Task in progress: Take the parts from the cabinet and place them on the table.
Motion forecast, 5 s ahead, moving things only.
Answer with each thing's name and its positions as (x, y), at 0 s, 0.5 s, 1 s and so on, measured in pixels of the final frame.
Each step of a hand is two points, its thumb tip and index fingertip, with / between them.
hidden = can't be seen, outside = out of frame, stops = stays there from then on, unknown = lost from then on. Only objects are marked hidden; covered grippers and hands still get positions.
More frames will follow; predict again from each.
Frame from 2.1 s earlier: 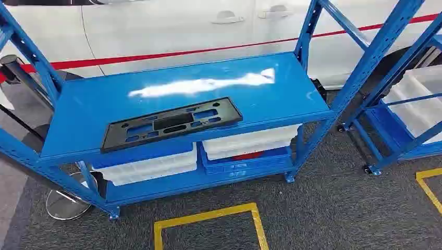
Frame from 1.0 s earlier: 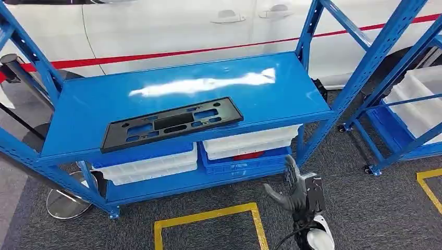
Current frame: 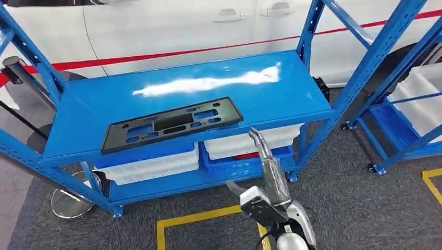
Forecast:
black license plate holder: (173, 125) (176, 124) (180, 124) (193, 123) (187, 124) (197, 123) (195, 123) (193, 123) (191, 123) (192, 123) (196, 122)
right robot hand: (227, 182)/(251, 132) (211, 184)/(221, 139) (195, 185)/(192, 146) (191, 186)/(184, 148) stops

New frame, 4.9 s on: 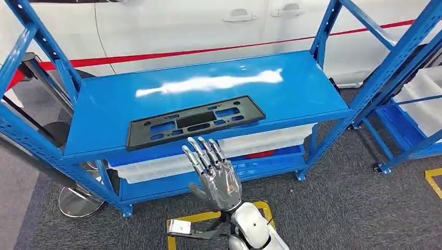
black license plate holder: (196, 122) (195, 122) (195, 122) (191, 124) (196, 128) (193, 131) (190, 134) (190, 136) (190, 137) (185, 152) (181, 155)
right robot hand: (190, 184)/(183, 146) (189, 184)/(182, 146) (190, 183)/(184, 146) (198, 177)/(200, 143) (209, 172)/(216, 139) (220, 161)/(239, 117) (231, 150)/(263, 96) (211, 165)/(223, 121) (184, 186)/(168, 157) (185, 176)/(172, 142) (186, 167)/(176, 137)

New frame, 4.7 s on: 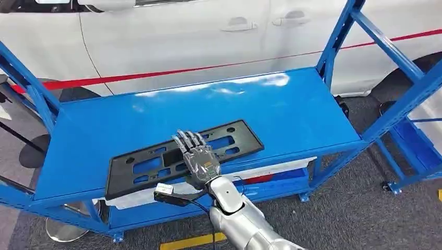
black license plate holder: (184, 158) (179, 153) (174, 148) (162, 118) (205, 91) (289, 88) (305, 104) (325, 123) (345, 142) (365, 129) (371, 116)
right robot hand: (185, 173)/(173, 137) (186, 164)/(177, 137) (188, 155)/(181, 137) (185, 138)/(184, 126) (220, 122)/(228, 112) (277, 122)/(294, 111) (286, 141)/(304, 129) (308, 155)/(326, 144) (330, 170)/(347, 159) (364, 161)/(378, 147) (387, 143)/(392, 133)

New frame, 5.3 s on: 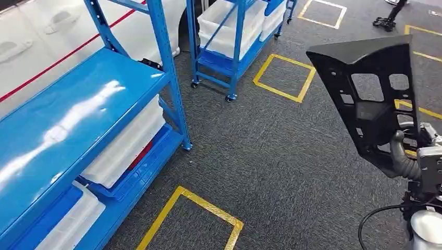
black license plate holder: (374, 110) (343, 83) (341, 35) (394, 7) (421, 33) (423, 59) (393, 47) (373, 37) (364, 40) (354, 31) (345, 29)
right robot hand: (399, 133)/(401, 124) (366, 105)/(372, 87) (360, 45)/(366, 24) (407, 12)/(411, 0) (441, 45)/(441, 24) (441, 64)/(441, 44) (407, 49)/(409, 28) (387, 40)/(389, 18) (377, 43)/(381, 22) (370, 33)/(375, 11) (361, 30)/(368, 9)

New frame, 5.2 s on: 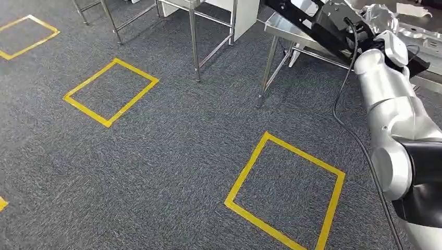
black license plate holder: (342, 29) (352, 19) (342, 21) (319, 35) (297, 48) (298, 48) (287, 46) (275, 43) (262, 45) (249, 46) (236, 55)
right robot hand: (358, 30)/(365, 9) (369, 19)/(374, 0) (363, 20)/(369, 0) (335, 37)/(342, 17) (307, 53)/(314, 34) (307, 53)/(315, 35) (298, 48)/(303, 28) (283, 43)/(281, 21) (269, 43)/(266, 22) (255, 43)/(251, 23) (245, 51)/(241, 31)

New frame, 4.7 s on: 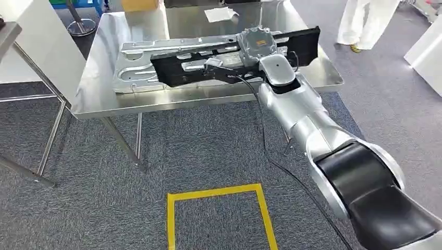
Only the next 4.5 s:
black license plate holder: (236, 57) (235, 54) (235, 53) (240, 48) (244, 48) (247, 59) (224, 84) (219, 101) (215, 112) (212, 123)
right robot hand: (245, 54)/(240, 35) (245, 50)/(241, 29) (244, 49)/(240, 28) (248, 45)/(244, 25) (252, 45)/(247, 26) (255, 56)/(251, 37) (235, 82)/(233, 61) (233, 97)/(226, 73) (230, 79)/(224, 50) (228, 60)/(222, 26)

